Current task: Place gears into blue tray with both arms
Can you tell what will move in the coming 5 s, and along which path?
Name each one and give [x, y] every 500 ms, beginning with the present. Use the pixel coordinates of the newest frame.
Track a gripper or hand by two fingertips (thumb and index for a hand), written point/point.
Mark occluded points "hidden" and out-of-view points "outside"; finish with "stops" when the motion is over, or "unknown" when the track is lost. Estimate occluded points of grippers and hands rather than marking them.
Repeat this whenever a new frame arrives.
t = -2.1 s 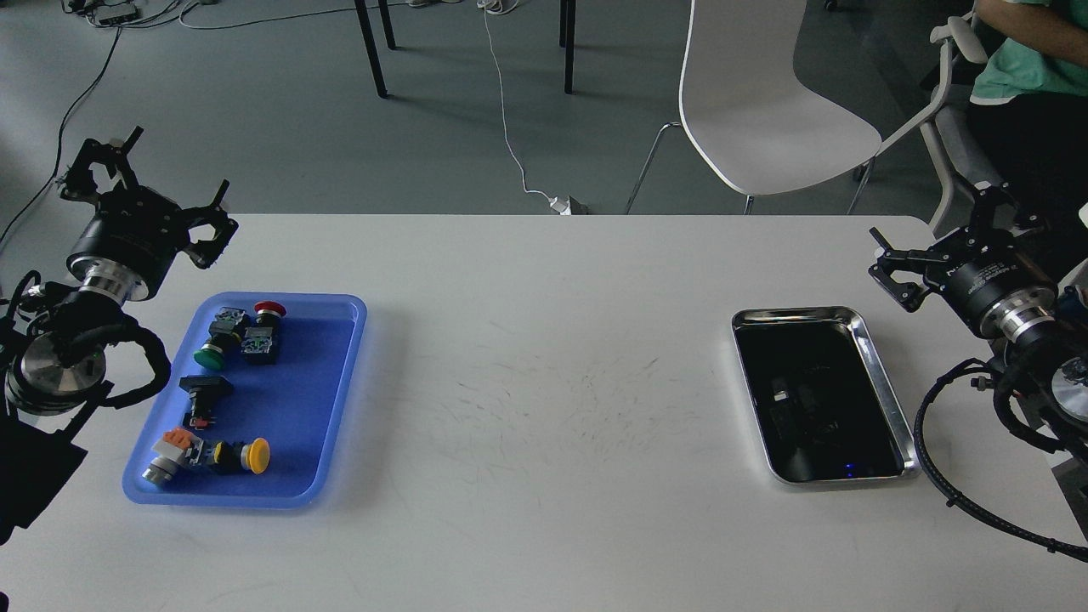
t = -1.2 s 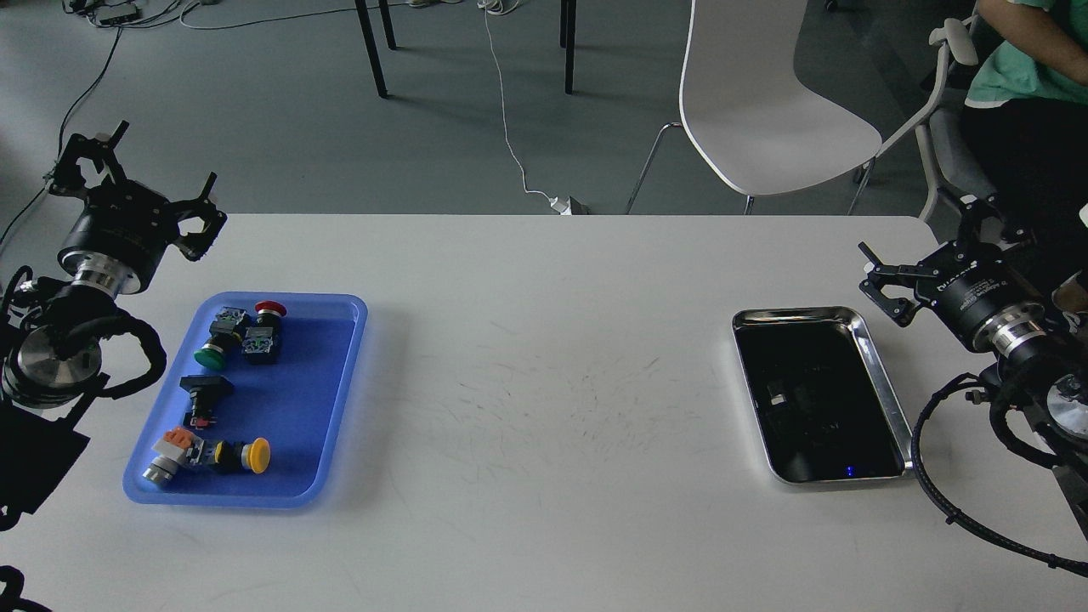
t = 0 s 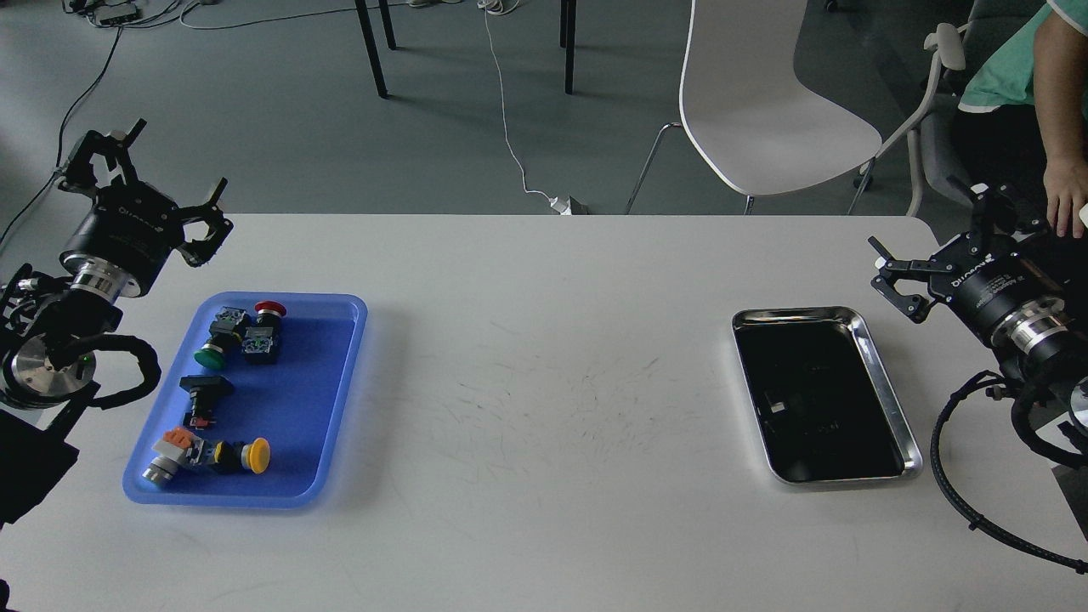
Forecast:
small black gear: [804, 374] [804, 374] [804, 374] [804, 374] [804, 374] hidden hidden [803, 372] [782, 351] [662, 332] [539, 344]
robot's left gripper: [140, 129]/[216, 180] [141, 122]/[219, 174] [133, 116]/[212, 168] [103, 106]/[187, 159] [81, 96]/[168, 150] [67, 93]/[155, 148] stops
robot's right gripper: [950, 179]/[877, 234] [967, 156]/[903, 226] [888, 210]/[915, 269] [800, 311]/[863, 322] [779, 347]/[840, 349] [786, 366]/[842, 366] [789, 368]/[819, 367] [806, 376]/[807, 376] [799, 343]/[800, 343] [681, 316]/[682, 316] [529, 356]/[531, 356]

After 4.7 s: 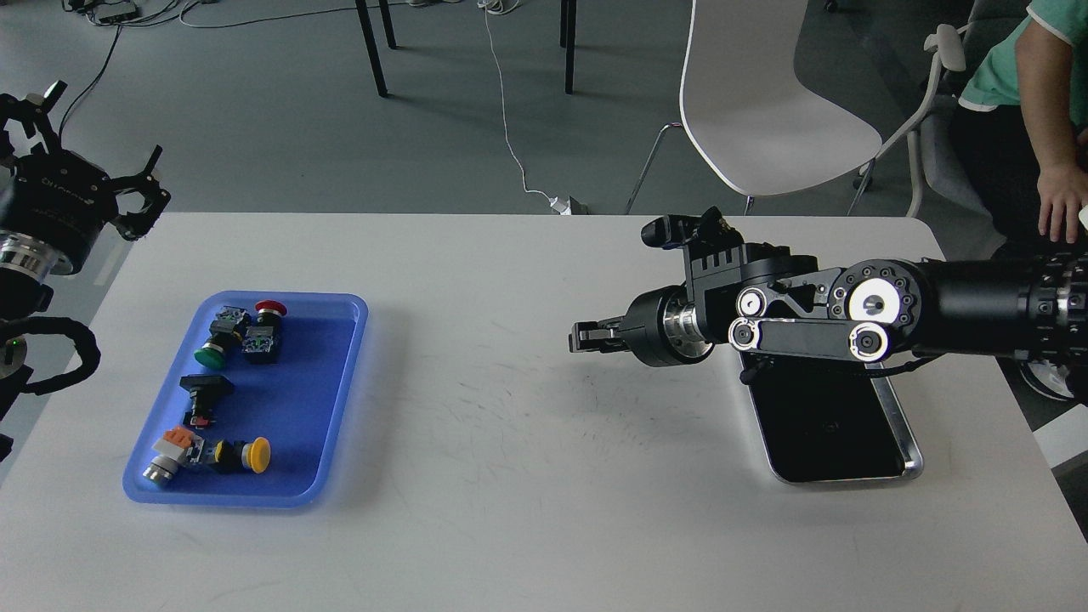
small black gear: [575, 343] [505, 345] [482, 362] [470, 383] [471, 399] [488, 411] [501, 418] stops
human hand: [1085, 228]/[1071, 241] [1085, 228]/[1070, 241] [1085, 228]/[1070, 241] [1085, 228]/[1071, 241] [1085, 231]/[1072, 245] [1086, 249]/[1075, 262] [1086, 273]/[1073, 281] [1086, 277]/[1075, 290] [1085, 284]/[1070, 299] [1082, 286]/[1065, 301] [1085, 283]/[1074, 297]
robot's left gripper: [60, 93]/[149, 148] [60, 91]/[149, 147] [61, 90]/[150, 146] [62, 91]/[151, 146] [65, 89]/[154, 145] [63, 88]/[153, 144] [66, 90]/[154, 145] [60, 90]/[148, 146] [104, 63]/[179, 138] [304, 138]/[304, 200] [431, 315]/[379, 292]
robot's right gripper: [589, 341]/[590, 341] [498, 360]/[499, 359] [486, 335]/[487, 335] [451, 369]/[454, 370] [468, 399]/[477, 403] [488, 409]/[509, 418] [478, 400]/[527, 422] [419, 290]/[472, 323] [809, 64]/[789, 145] outside/[1012, 191] [1036, 164]/[957, 218]

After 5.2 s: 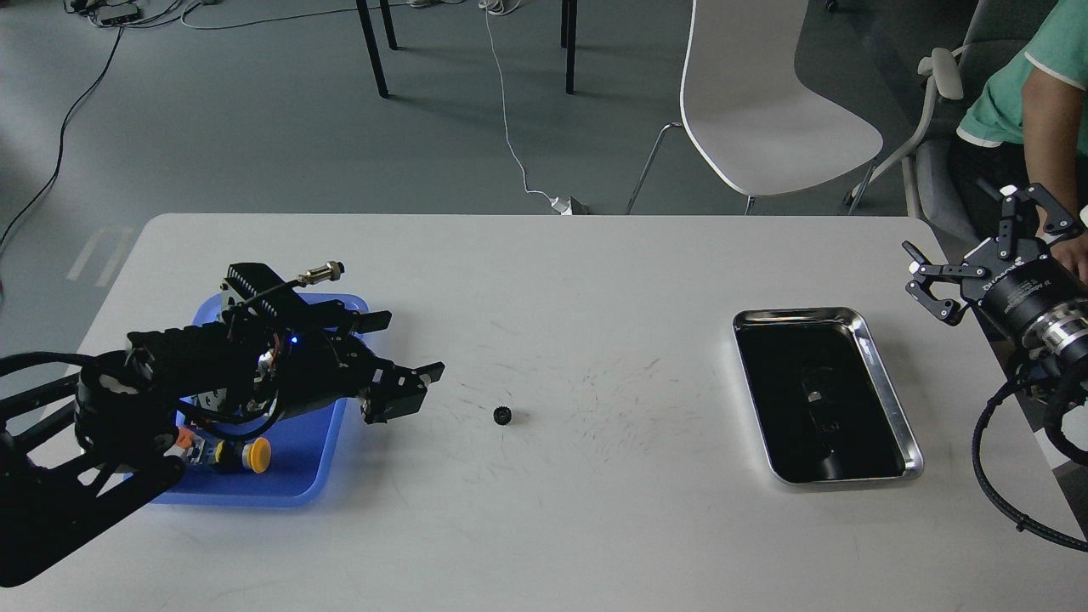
small black gear: [501, 415] [501, 415] [501, 415] [501, 415] [501, 414] [500, 413] [493, 411] [419, 354] [305, 313] [269, 370] [267, 381]
robot's left gripper: [436, 363]/[386, 320] [499, 421]/[455, 376] [529, 421]/[485, 384] [517, 426]/[476, 397] [516, 429]/[490, 410] [498, 429]/[495, 427] [484, 434]/[483, 433] [423, 362]/[421, 361] [306, 306]/[304, 305] [274, 368]/[272, 367] [281, 388]/[242, 366]
robot's right gripper: [986, 180]/[916, 236] [945, 219]/[893, 280] [939, 220]/[886, 280] [938, 216]/[886, 277] [938, 215]/[885, 276] [937, 213]/[884, 274] [938, 214]/[884, 275] [937, 207]/[883, 268] stops

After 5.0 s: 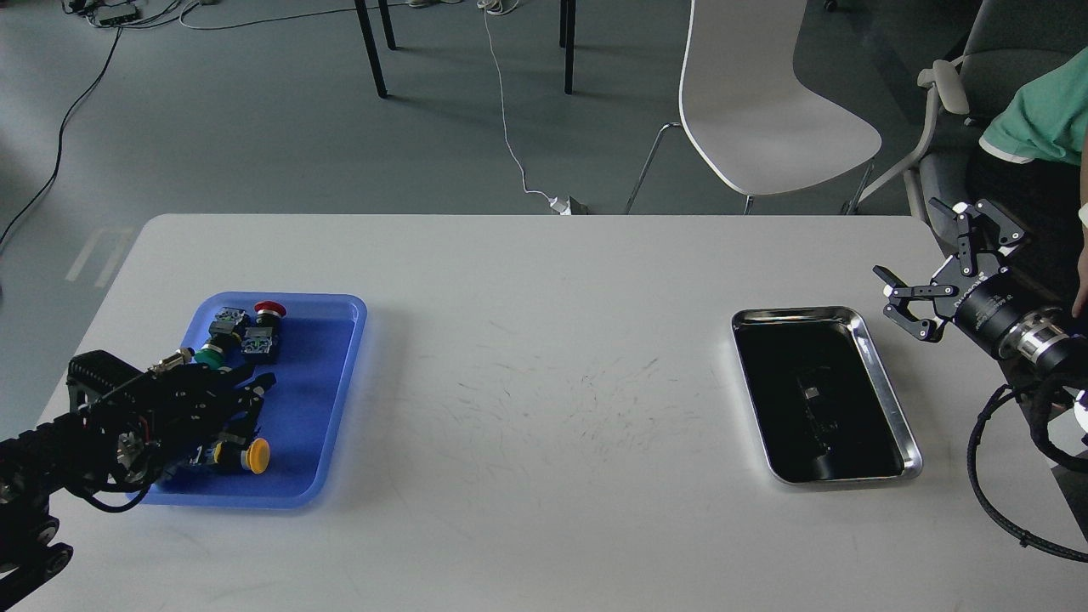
small black gear: [831, 427] [831, 427] [831, 427] [831, 427] [831, 427] [831, 427] hidden hidden [831, 427] [823, 421] [747, 368]
robot's left gripper: [281, 388]/[242, 366] [288, 263]/[226, 255] [229, 103]/[245, 170] [202, 68]/[256, 137] [196, 63]/[253, 131] stops
robot's right gripper: [933, 202]/[880, 263] [933, 189]/[879, 251] [954, 135]/[891, 205] outside/[1013, 129] [974, 273]/[1024, 317] [875, 399]/[938, 409] [825, 425]/[880, 437] [812, 423]/[855, 427] [809, 425]/[829, 425] [821, 429]/[822, 429] [778, 360]/[779, 360]

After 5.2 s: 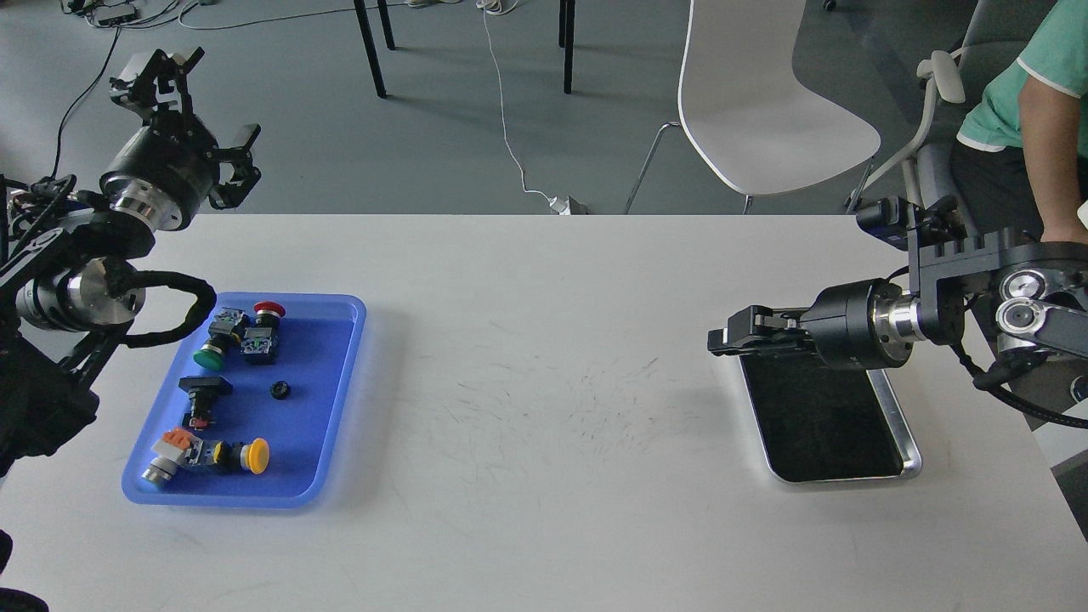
small black gear: [716, 345] [536, 345] [515, 364] [502, 379] [484, 395] [489, 411] stops
robot's left gripper: [192, 55]/[249, 124] [195, 52]/[252, 121] [194, 51]/[251, 120] [195, 50]/[252, 119] [195, 49]/[252, 119] [197, 48]/[255, 117] [197, 52]/[253, 121] [197, 38]/[247, 114] [311, 104]/[313, 170] [475, 352]/[427, 317] [512, 412]/[471, 363]
robot's right gripper: [710, 342]/[711, 342] [531, 334]/[532, 335] [502, 376]/[503, 377] [517, 379]/[519, 379] [480, 389]/[486, 394] [473, 389]/[516, 421] [439, 320]/[479, 365] [701, 126]/[690, 199] [997, 113]/[935, 181] [999, 148]/[935, 211] [977, 168]/[919, 230]

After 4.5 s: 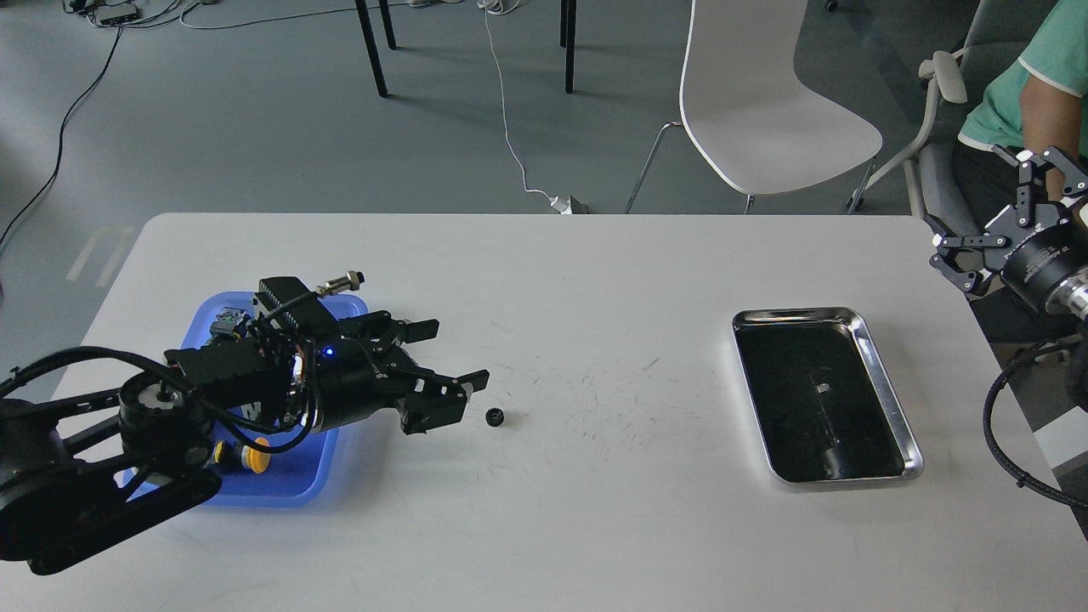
small black gear: [493, 417] [493, 417] [493, 417] [493, 417] [429, 395] [364, 373] [302, 370] [286, 394] [275, 411] stops
robot's left gripper: [483, 371]/[436, 329] [515, 416]/[474, 367] [514, 438]/[481, 403] [498, 424]/[490, 415] [486, 413]/[484, 411] [383, 334]/[381, 331] [301, 377]/[298, 375] [280, 404]/[261, 387] [304, 380]/[256, 338] [244, 62]/[218, 106] [227, 55]/[277, 120]
robot's right gripper: [997, 150]/[932, 212] [976, 168]/[918, 231] [958, 159]/[901, 223] [958, 154]/[900, 219] [957, 153]/[899, 217] [959, 145]/[901, 210] [958, 135]/[899, 201] [956, 140]/[898, 206] [943, 145]/[887, 211] [943, 135]/[882, 199] [943, 136]/[877, 198]

